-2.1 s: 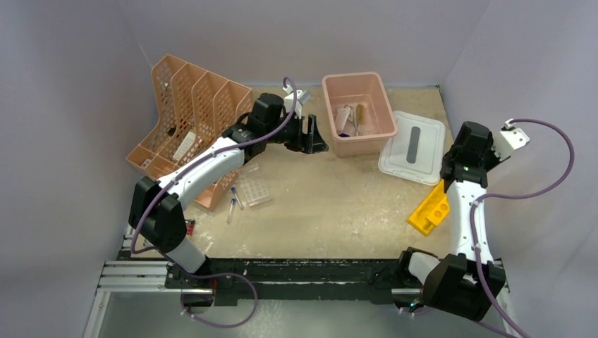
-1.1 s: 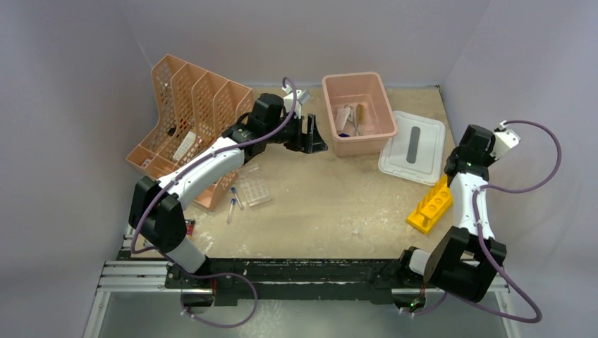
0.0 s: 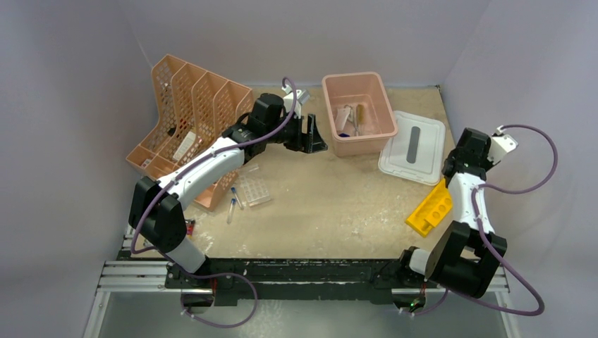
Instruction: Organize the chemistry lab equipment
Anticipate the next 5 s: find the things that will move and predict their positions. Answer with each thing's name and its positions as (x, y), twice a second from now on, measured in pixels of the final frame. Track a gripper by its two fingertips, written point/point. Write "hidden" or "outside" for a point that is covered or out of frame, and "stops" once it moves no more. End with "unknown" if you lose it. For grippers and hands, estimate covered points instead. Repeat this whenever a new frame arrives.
blue-capped test tube: (231, 210) (231, 210) (231, 210) (231, 210) (231, 210) (231, 210) hidden hidden hidden hidden (275, 153)
robot's left gripper: (311, 143)/(327, 147) (311, 143)/(327, 147) (305, 142)/(322, 146) (270, 144)/(287, 144) (223, 181)/(234, 178) (223, 205)/(233, 201) (229, 211)/(236, 207) (233, 209)/(237, 207) (233, 199)/(236, 197) (250, 167)/(254, 166) (273, 153)/(276, 153)
robot's right gripper: (474, 169)/(478, 173) (470, 167)/(481, 178) (483, 141)/(499, 158) (436, 118)/(453, 127) (358, 126)/(367, 127) (322, 141)/(330, 140) (319, 138)/(326, 137) (320, 141)/(326, 140) (316, 142)/(322, 141) (295, 145)/(303, 144) (276, 132)/(285, 132)

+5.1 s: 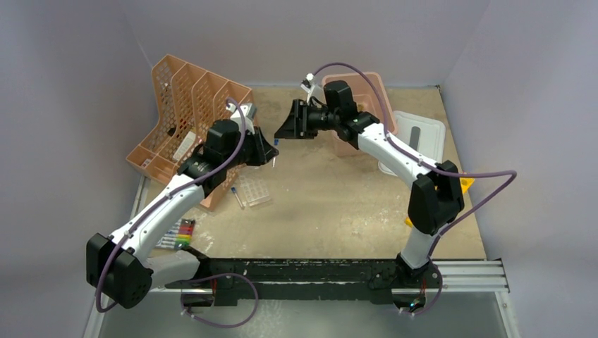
blue-capped test tube: (275, 153) (279, 147) (284, 140) (287, 136) hidden hidden hidden hidden hidden hidden hidden
clear plastic tube rack: (252, 187) (252, 187) (252, 187) (252, 187) (252, 187) (252, 187) (252, 187) (252, 187) (254, 186) (257, 186) (265, 181)
robot's left gripper: (274, 151)/(277, 151) (276, 152)/(279, 152) (268, 149)/(283, 150) (218, 115)/(240, 107) (157, 105)/(180, 88) (160, 107)/(185, 92) (163, 109)/(188, 94) (166, 109)/(191, 95) (168, 110)/(193, 96) (172, 111)/(197, 98) (177, 112)/(202, 99)
robot's right gripper: (275, 135)/(284, 136) (276, 143)/(280, 144) (278, 142)/(279, 143) (286, 121)/(288, 120) (252, 149)/(253, 148) (253, 153)/(254, 151) (250, 152)/(252, 151) (249, 154)/(251, 152) (256, 161)/(258, 160) (258, 156)/(260, 154) (266, 151)/(268, 150)

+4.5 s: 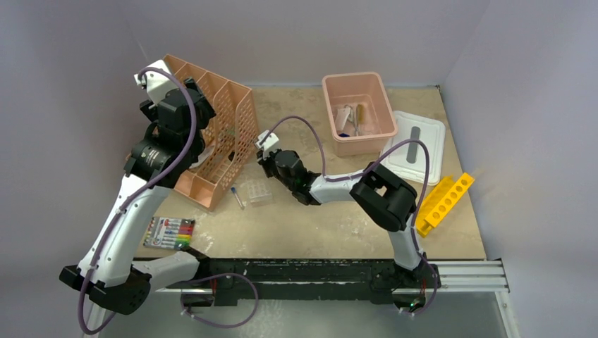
blue-capped test tube: (237, 198) (237, 198) (237, 198) (237, 198) (237, 198) hidden hidden hidden hidden hidden (283, 137)
robot's left gripper: (172, 111)/(197, 99) (177, 112)/(202, 99) (182, 113)/(207, 101) (183, 113)/(207, 101) (181, 116)/(205, 103) (155, 115)/(179, 98) (149, 115)/(173, 98) (153, 114)/(177, 98) (156, 114)/(180, 98) (165, 113)/(189, 97) (222, 112)/(244, 103)
robot's right gripper: (259, 155)/(260, 154) (266, 151)/(268, 150) (268, 154)/(270, 153) (266, 158)/(276, 153) (259, 142)/(273, 133) (237, 171)/(248, 160) (232, 196)/(241, 184) (235, 197)/(240, 191) (236, 198)/(237, 196) (240, 182)/(242, 180) (294, 124)/(296, 123)

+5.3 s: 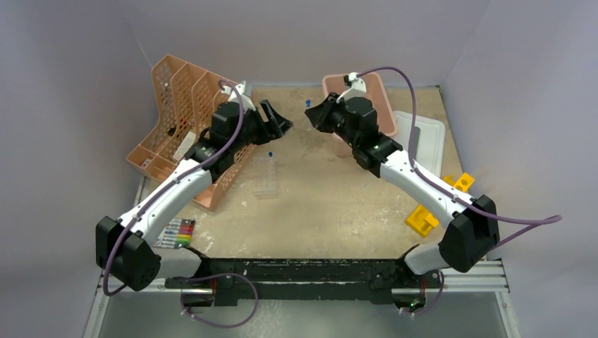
blue-capped test tube: (308, 113) (309, 112) (306, 113) (304, 115) (301, 122) (299, 126) (300, 122) (309, 115) hidden hidden hidden
robot's left gripper: (275, 128)/(291, 123) (304, 126)/(313, 125) (308, 125)/(311, 125) (303, 127)/(304, 127) (298, 133)/(299, 134) (295, 136)/(297, 137) (294, 135)/(295, 136) (272, 121)/(288, 126) (229, 104)/(249, 100) (177, 126)/(197, 115) (187, 141)/(207, 132)
robot's right gripper: (307, 111)/(308, 111) (308, 109)/(310, 110) (305, 111)/(306, 111) (300, 108)/(311, 112) (299, 112)/(307, 115) (301, 116)/(305, 118) (299, 115)/(300, 116) (309, 104)/(311, 104) (284, 127)/(287, 126) (267, 151)/(269, 150) (263, 159)/(266, 158)

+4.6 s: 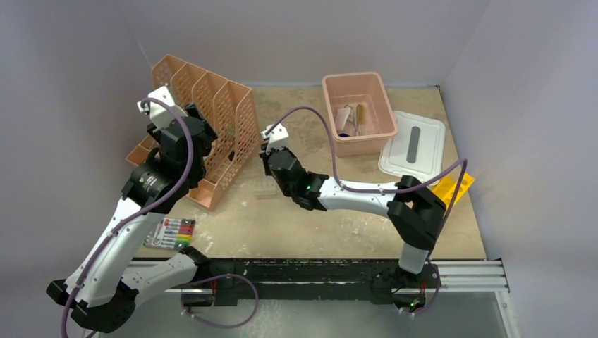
robot's left gripper: (180, 129)/(201, 119) (190, 145)/(210, 137) (199, 148)/(219, 141) (204, 147)/(224, 141) (205, 147)/(224, 141) (204, 147)/(224, 141) (205, 146)/(225, 140) (205, 145)/(225, 139) (205, 142)/(225, 136) (213, 141)/(233, 135) (231, 140)/(254, 135)
robot's right gripper: (264, 151)/(267, 150) (263, 159)/(266, 158) (266, 158)/(269, 157) (267, 151)/(270, 150) (269, 151)/(271, 150) (268, 153)/(270, 153) (268, 158)/(270, 157) (263, 161)/(276, 156) (258, 145)/(277, 139) (299, 117)/(318, 115) (381, 80)/(401, 87)

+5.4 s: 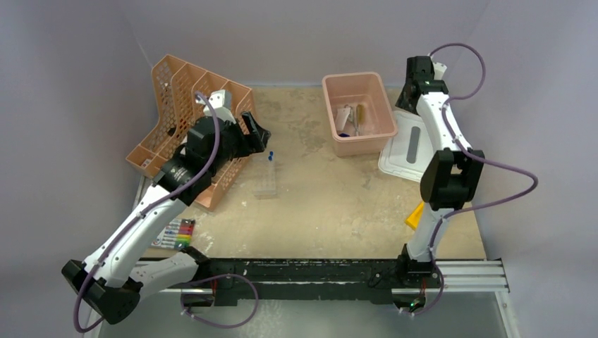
white bin lid: (413, 147) (413, 147) (413, 147) (413, 147) (413, 147) (413, 144) (414, 137) (428, 107) (438, 87) (406, 107) (389, 103)
robot's left gripper: (246, 136)/(268, 132) (266, 126)/(286, 122) (267, 114)/(288, 111) (264, 110)/(285, 107) (264, 110)/(285, 107) (270, 114)/(290, 111) (290, 120)/(307, 118) (305, 120)/(322, 118) (325, 111)/(341, 110) (343, 116)/(358, 113) (356, 130)/(363, 128)
robot's right gripper: (406, 107)/(423, 114) (403, 103)/(419, 108) (387, 108)/(403, 112) (390, 113)/(398, 115) (388, 124)/(396, 127) (389, 129)/(391, 130) (391, 110)/(394, 111) (404, 83)/(407, 84) (415, 64)/(418, 65) (387, 86)/(390, 87) (365, 79)/(367, 80)

